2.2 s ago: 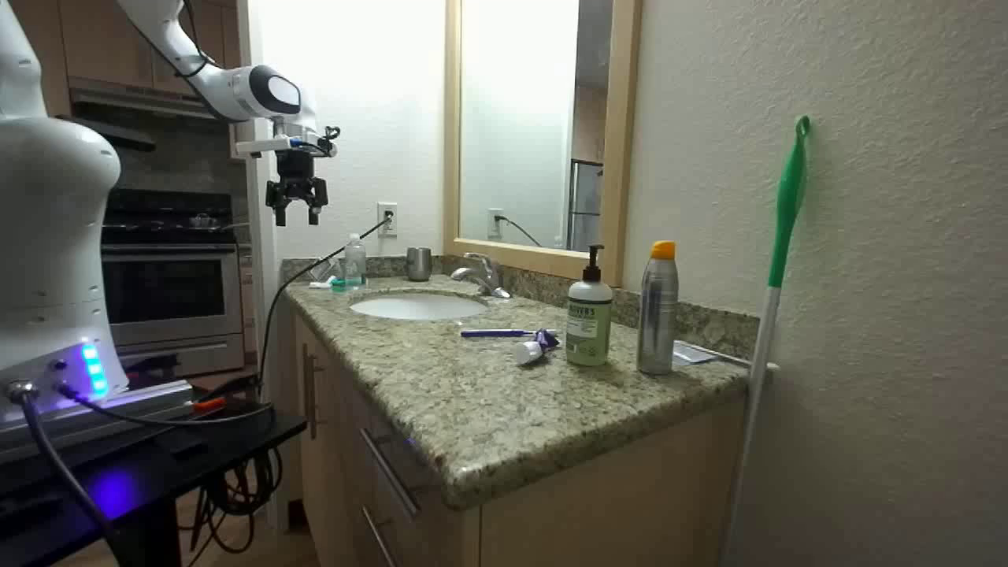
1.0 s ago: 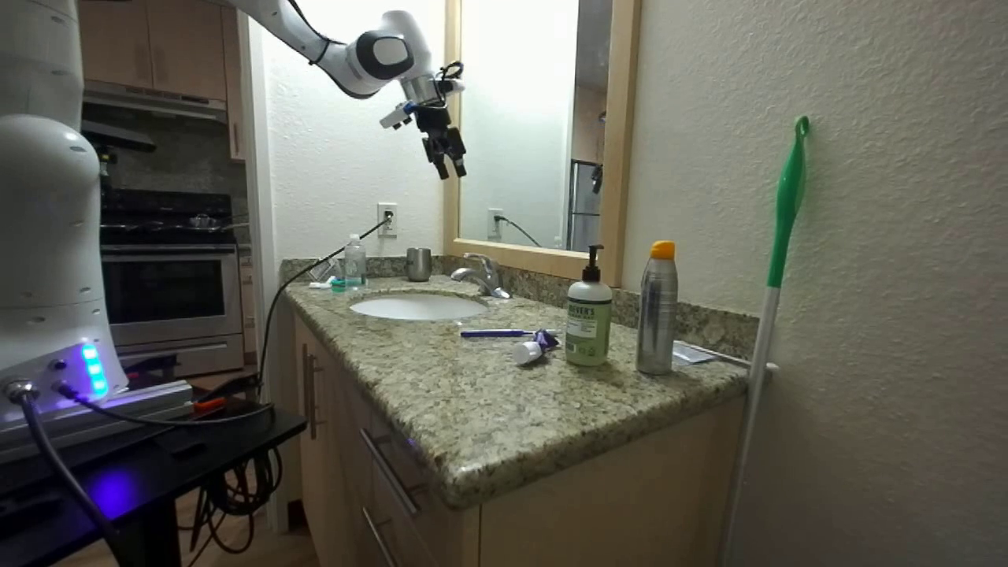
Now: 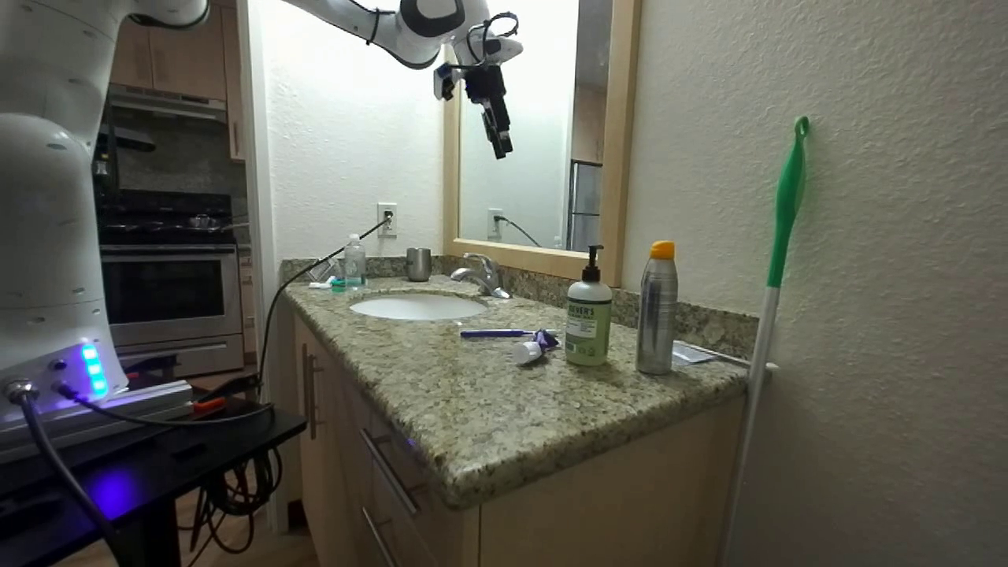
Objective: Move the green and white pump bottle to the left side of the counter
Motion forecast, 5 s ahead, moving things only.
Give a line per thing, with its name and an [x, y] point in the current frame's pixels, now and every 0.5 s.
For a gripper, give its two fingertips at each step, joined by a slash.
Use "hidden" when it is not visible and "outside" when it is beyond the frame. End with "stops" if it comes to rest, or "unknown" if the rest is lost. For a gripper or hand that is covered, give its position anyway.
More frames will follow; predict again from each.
gripper: [510, 153]/[502, 159] [561, 179]/[566, 183] [580, 210]/[588, 210] [550, 141]/[554, 150] [546, 125]/[544, 131] [537, 116]/[536, 123] [549, 208]/[560, 213] [540, 237]/[537, 246] [545, 205]/[532, 216] [552, 233]/[522, 236] [620, 185]/[575, 203]

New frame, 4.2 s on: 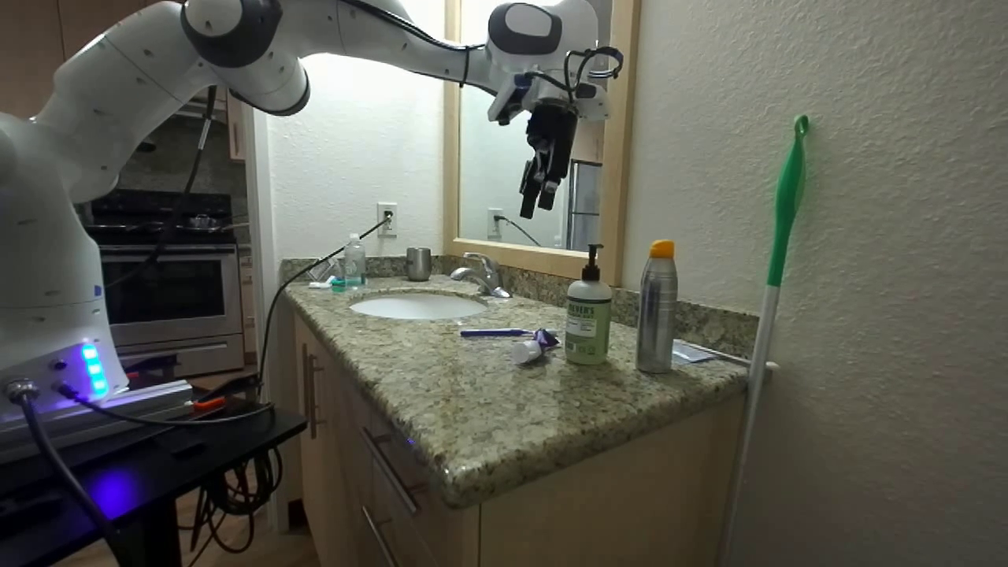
green and white pump bottle: [589, 315] [589, 315] [589, 315] [589, 315] [589, 315] [589, 315] [589, 315] [589, 315] [589, 315] [606, 315] [611, 315]
gripper: [545, 211]/[526, 220] [572, 224]/[534, 231] [619, 186]/[574, 205] [624, 224]/[576, 240] [624, 236]/[575, 250] [610, 237]/[564, 248] [598, 265]/[560, 274] [600, 265]/[562, 275] [596, 273]/[562, 281] [585, 286]/[569, 289] [579, 288]/[575, 288]

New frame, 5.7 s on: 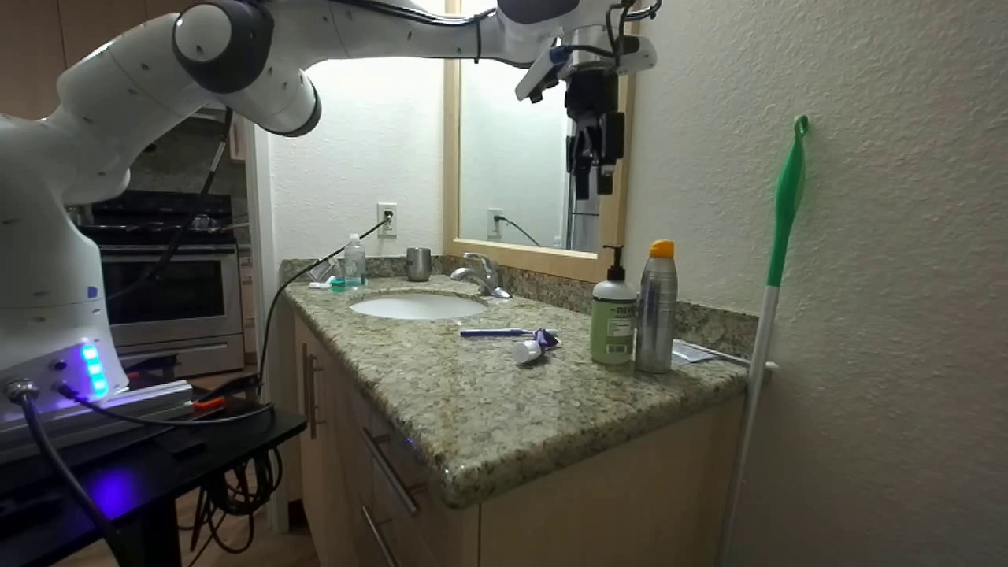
green and white pump bottle: [613, 315] [613, 315] [613, 315] [613, 315] [613, 315] [613, 315] [613, 315] [612, 314] [608, 295] [600, 249] [592, 203]
gripper: [605, 196]/[583, 202] [602, 189]/[584, 197] [594, 227]/[601, 226] [598, 236]/[614, 232] [597, 262]/[620, 260] [600, 279]/[625, 278] [601, 285]/[623, 284] [613, 284]/[621, 282] [609, 264]/[613, 262] [604, 195]/[601, 196] [598, 174]/[591, 176]

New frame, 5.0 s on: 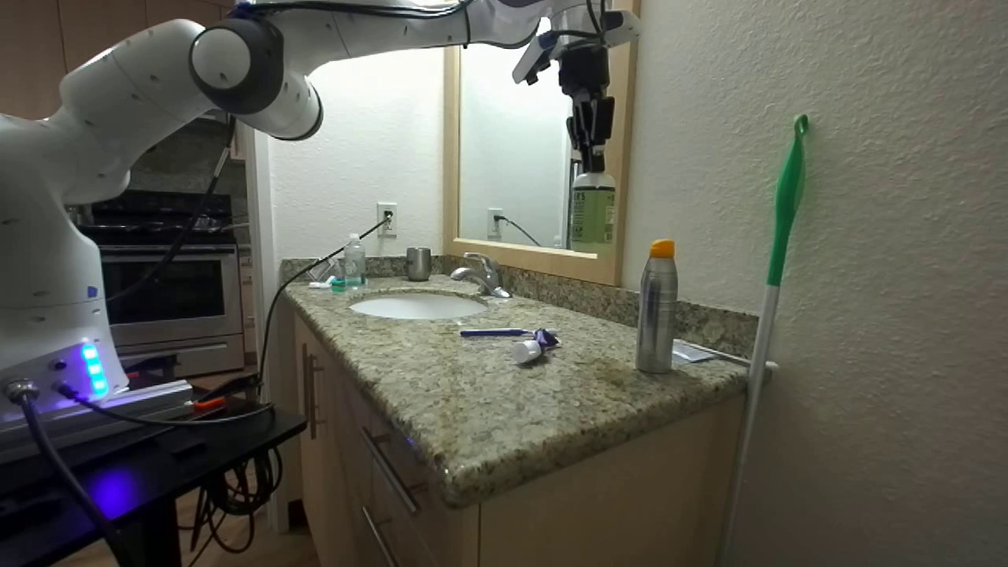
green and white pump bottle: [592, 203] [586, 202] [575, 195] [570, 191] [563, 193] [556, 196] [548, 197] [539, 196] [531, 196] stops
gripper: [598, 174]/[591, 176] [591, 174]/[582, 177] [579, 170]/[566, 174] [577, 168]/[563, 172] [567, 176]/[554, 179] [554, 177]/[541, 180] [553, 177]/[541, 180] [532, 180]/[523, 181] [522, 180]/[516, 181] stops

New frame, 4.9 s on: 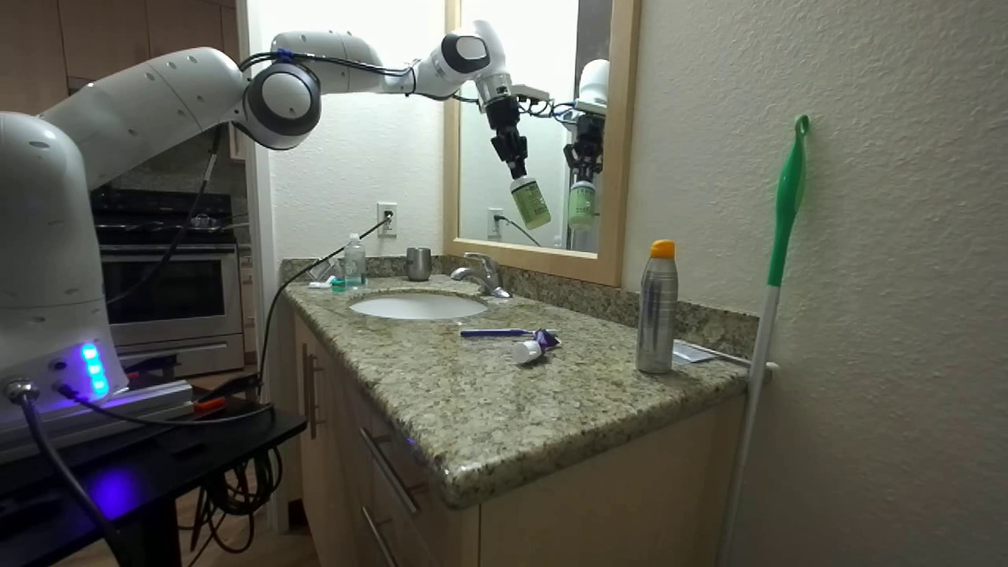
green and white pump bottle: [526, 195] [522, 204] [499, 209] [467, 212] [453, 218] [449, 244] [441, 255] [445, 259] stops
gripper: [523, 178]/[518, 179] [518, 188]/[514, 188] [494, 196]/[494, 195] [463, 195]/[466, 195] [451, 197]/[453, 198] [445, 234]/[447, 234] [438, 237]/[439, 238] [443, 243]/[443, 245] [435, 243]/[433, 244] stops

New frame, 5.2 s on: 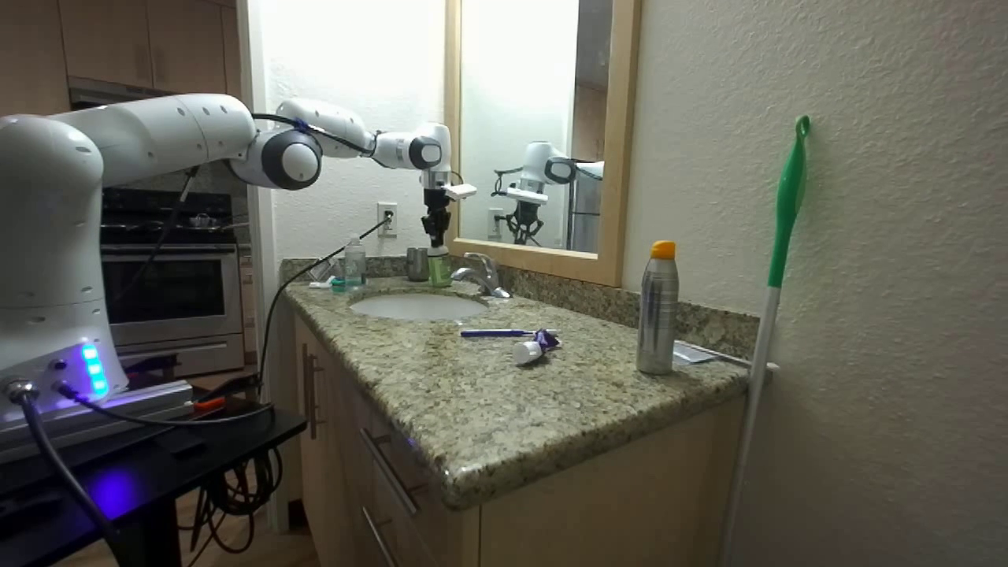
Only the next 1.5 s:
gripper: [439, 246]/[435, 248] [440, 246]/[436, 248] [451, 232]/[441, 238] [458, 203]/[444, 215]

